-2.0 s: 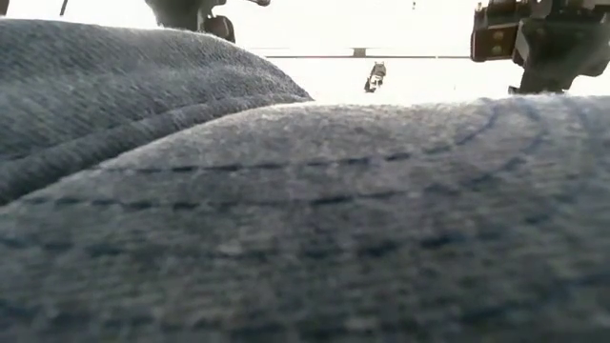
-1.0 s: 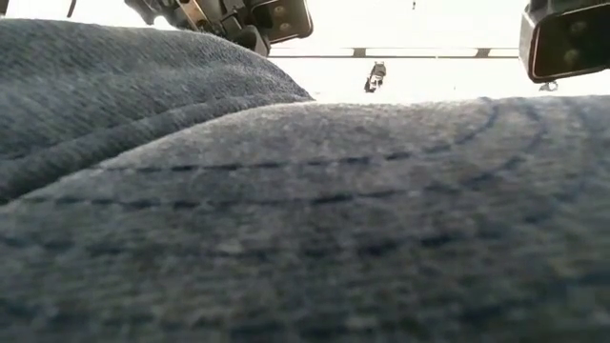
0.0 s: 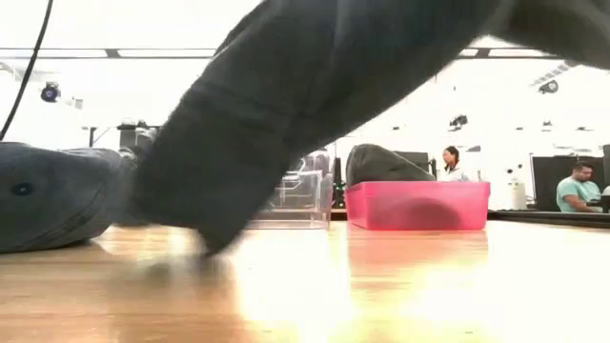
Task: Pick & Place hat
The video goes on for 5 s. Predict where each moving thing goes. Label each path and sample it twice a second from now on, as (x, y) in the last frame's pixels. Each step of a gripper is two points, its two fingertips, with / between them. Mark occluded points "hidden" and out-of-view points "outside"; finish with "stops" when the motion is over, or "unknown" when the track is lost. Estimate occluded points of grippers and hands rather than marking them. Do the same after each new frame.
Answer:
blue denim cap: (515, 14) (496, 29) (478, 44) (443, 43) (405, 38) (393, 33) (381, 14) (373, 14) (397, 41) (429, 74) (461, 108)
blue denim cap: (286, 100) (227, 128) (169, 155) (133, 171) stops
robot's left gripper: outside outside (350, 45)/(353, 39) (414, 18)/(417, 11) (383, 55)/(386, 51) (371, 9)/(373, 6) (373, 2)/outside outside (318, 38)/(318, 37) outside outside
robot's right gripper: (517, 1)/(517, 2) (534, 30)/(534, 30) (556, 9)/(555, 10) (509, 20)/(509, 21) (468, 20)/(468, 21) (452, 22)/(452, 22) (430, 3)/(430, 4) (421, 5)/(421, 5) outside (413, 22)/(413, 22) (518, 79)/(517, 79)

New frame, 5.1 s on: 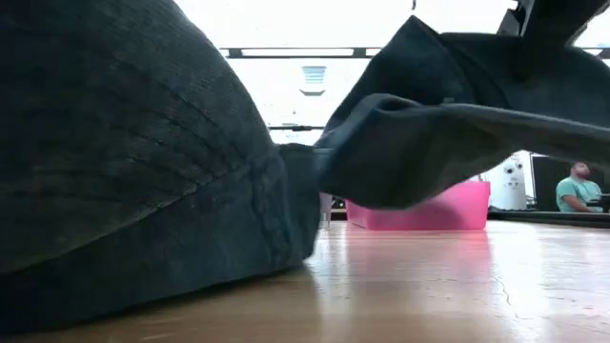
blue denim cap: (467, 114) (455, 110) (407, 97) (392, 133) (425, 158) (485, 163) (520, 157) (522, 179) (518, 185) (517, 185) (523, 173)
blue denim cap: (132, 170) (113, 159) (115, 172) (116, 176) (116, 176) (116, 176) (116, 176) (116, 176) (122, 189) stops
robot's left gripper: outside outside outside outside (351, 18)/(354, 12) (374, 47)/(377, 41) (391, 69)/(396, 61) (398, 89)/(414, 61) (404, 148)/(423, 116) (421, 143)/(437, 113) (476, 116)/(486, 84)
robot's right gripper: (516, 84)/(516, 84) (515, 87)/(515, 88) (457, 70)/(457, 70) (453, 95)/(453, 95) (525, 119)/(517, 105) outside outside outside outside outside outside

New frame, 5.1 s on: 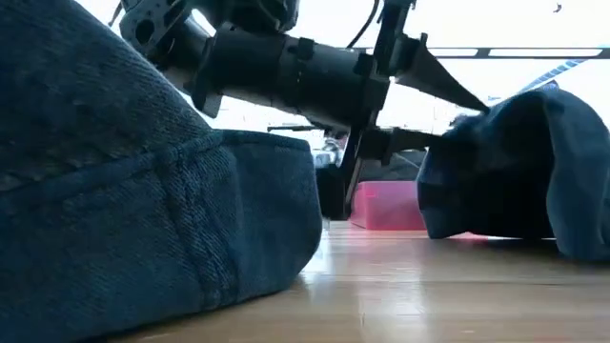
blue denim cap: (524, 171) (520, 143) (361, 114) (268, 75) (261, 137) (272, 157) (273, 167) (273, 171) (273, 171) (274, 173) (273, 179)
robot's left gripper: (478, 104)/(487, 75) (475, 33)/(476, 28) outside outside (275, 69)/(274, 69) (301, 104)/(300, 104) (287, 93)/(286, 93) (269, 79)/(268, 83) (234, 85)/(237, 85) (244, 130)/(245, 132) (268, 138)/(268, 139)
robot's right gripper: outside outside outside outside outside (600, 168)/(588, 160) (568, 192)/(563, 185) (486, 143)/(486, 145) (475, 143)/(476, 145) (476, 150)/(477, 152) (471, 149)/(473, 151)

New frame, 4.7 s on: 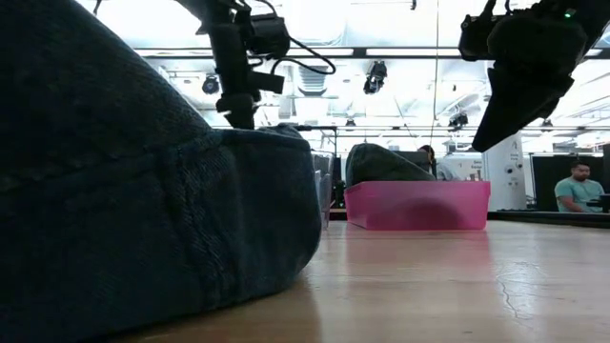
blue denim cap: (274, 174) (273, 183) (267, 186) stops
blue denim cap: (122, 191) (122, 191) (122, 191) (122, 191) (122, 191) (122, 191) (122, 191) (122, 191) (86, 212) (71, 210) (270, 79)
robot's left gripper: (250, 136)/(249, 138) (257, 155)/(256, 157) (248, 128)/(248, 130) (248, 44)/(248, 40) (157, 11)/outside outside outside outside (3, 100)/(11, 58) outside outside
robot's right gripper: (476, 150)/(477, 152) (470, 150)/(473, 151) (478, 153)/(480, 155) (503, 145)/(503, 150) (494, 137)/(491, 146) (572, 151)/(566, 169) (608, 159)/(577, 218) (608, 233)/(596, 256) outside (599, 240)/(589, 257) (487, 48)/(479, 88)

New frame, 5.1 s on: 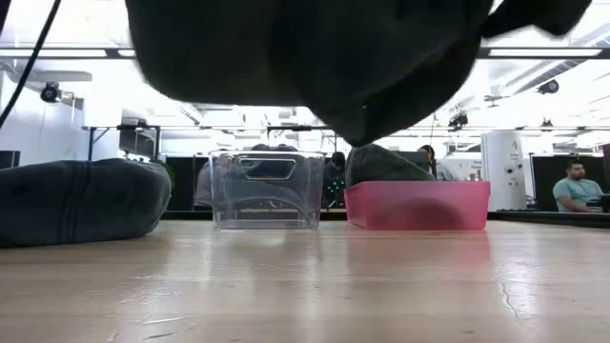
blue denim cap: (310, 52) (396, 10) (467, 0) (478, 37) (480, 85) (462, 151) (483, 127) (488, 145) (494, 142) (500, 110) (500, 86)
robot's left gripper: outside outside outside outside outside (354, 87)/(354, 87) (378, 48)/(378, 48) (389, 76)/(388, 76) (404, 65)/(404, 65) (419, 36)/(418, 36) (429, 6)/(428, 5)
robot's right gripper: outside/(478, 42) outside/(508, 5) outside/(520, 11) outside/(500, 8) (564, 142)/(535, 165) (504, 71)/(492, 96) (543, 199)/(534, 204) (523, 90)/(505, 128) (533, 169)/(510, 192) outside outside

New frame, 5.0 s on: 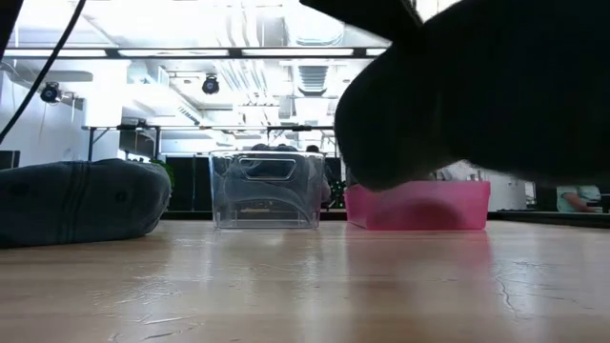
blue denim cap: (500, 86) (496, 52) (487, 42) (506, 63) (583, 94) (561, 86) (529, 79) (496, 71) (486, 167) (466, 175) (462, 189)
robot's left gripper: (429, 6)/(428, 5) outside outside outside outside outside outside outside outside outside outside
robot's right gripper: outside outside outside outside outside outside outside outside (443, 11)/(443, 15) (443, 42)/(439, 96) (428, 101)/(425, 125)

